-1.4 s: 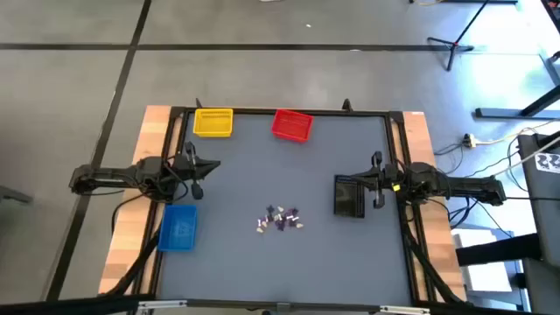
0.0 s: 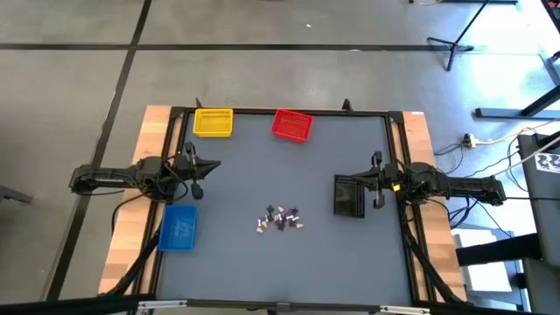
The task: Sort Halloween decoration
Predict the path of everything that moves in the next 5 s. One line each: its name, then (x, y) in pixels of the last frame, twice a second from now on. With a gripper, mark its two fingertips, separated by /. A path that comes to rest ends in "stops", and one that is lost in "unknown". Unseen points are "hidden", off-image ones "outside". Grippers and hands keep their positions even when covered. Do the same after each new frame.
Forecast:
robot's right gripper: (351, 178)/(351, 178) (351, 178)/(351, 177) (353, 177)/(352, 173) (356, 178)/(355, 165) (349, 176)/(348, 162) (319, 191)/(317, 178) (299, 200)/(297, 187) (296, 206)/(295, 194) (297, 219)/(293, 206) stops

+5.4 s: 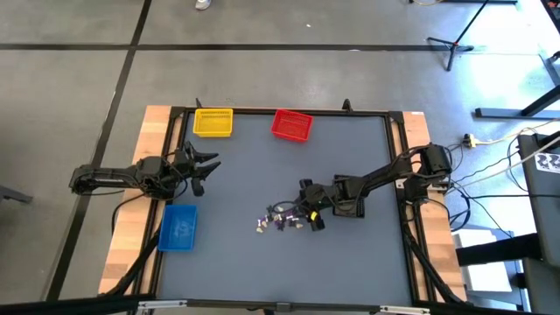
robot's right gripper: (297, 216)/(294, 205) (297, 214)/(295, 207) (297, 214)/(295, 207) (297, 214)/(295, 207) (297, 215)/(295, 208) (297, 214)/(296, 210) (296, 212)/(296, 211) (291, 209)/(291, 209) (287, 194)/(287, 194) (291, 161)/(291, 161) (299, 122)/(299, 122)

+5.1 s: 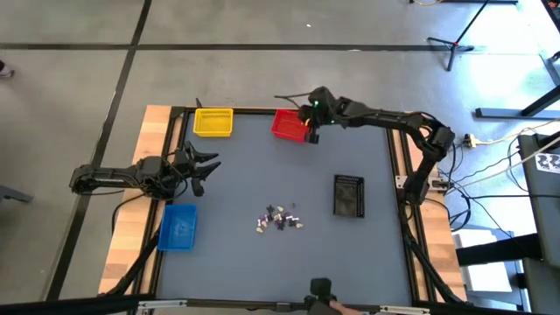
robot's left gripper: (218, 156)/(220, 163) (218, 156)/(220, 163) (216, 153)/(218, 160) (223, 159)/(224, 167) (246, 187)/(245, 195) (257, 214)/(256, 223) (259, 225)/(258, 233) stops
robot's right gripper: (301, 120)/(301, 120) (301, 124)/(301, 123) (300, 128)/(301, 120) (291, 136)/(292, 128) (293, 151)/(293, 143) (301, 159)/(301, 150) (302, 181)/(300, 172) (298, 195)/(296, 186) stops

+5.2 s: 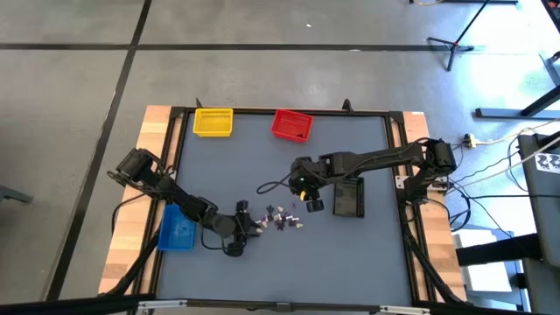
small cream skull: (260, 230) (260, 231) (261, 218) (263, 205) (256, 180) (245, 153) hidden hidden hidden hidden hidden
robot's left gripper: (260, 228)/(259, 236) (260, 230)/(260, 232) (263, 231)/(263, 233) (268, 217)/(268, 219) (255, 178)/(255, 180) (237, 138)/(238, 140) (218, 123)/(220, 124) (210, 120)/(211, 121) (207, 120)/(210, 121) (206, 119)/(210, 122) (226, 124)/(230, 127)
robot's right gripper: (299, 195)/(297, 186) (299, 195)/(297, 186) (299, 195)/(297, 186) (298, 195)/(296, 186) (298, 195)/(296, 186) (298, 195)/(296, 186) (297, 195)/(295, 186) (296, 195)/(294, 186) (296, 195)/(294, 186) (296, 195)/(294, 186) (297, 206)/(294, 197)

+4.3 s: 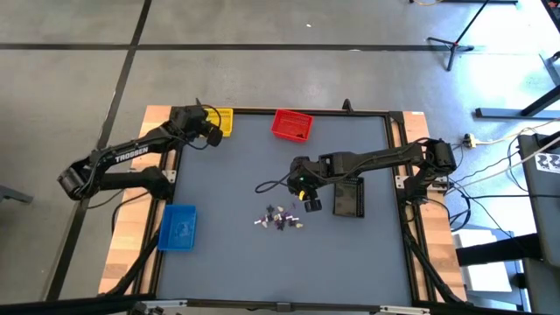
robot's left gripper: (206, 119)/(210, 122) (214, 121)/(218, 123) (241, 141)/(243, 144) (248, 163)/(250, 168) stops
robot's right gripper: (296, 195)/(294, 186) (296, 202)/(294, 193) (297, 209)/(294, 201) (294, 210)/(291, 202) (294, 212)/(291, 204) (294, 211)/(292, 202) (295, 211)/(293, 202) (295, 209)/(293, 204) (295, 209)/(293, 204) (297, 210)/(295, 205) (303, 210)/(302, 205)

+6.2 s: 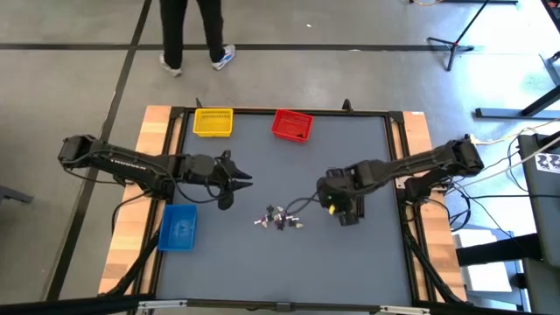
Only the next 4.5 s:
robot's left gripper: (252, 179)/(252, 184) (251, 185)/(251, 190) (251, 184)/(251, 189) (251, 178)/(252, 184) (262, 187)/(263, 196) (260, 214)/(259, 223) (259, 222)/(258, 231) stops
robot's right gripper: (334, 208)/(332, 202) (350, 204)/(349, 198) (350, 205)/(349, 197) stops

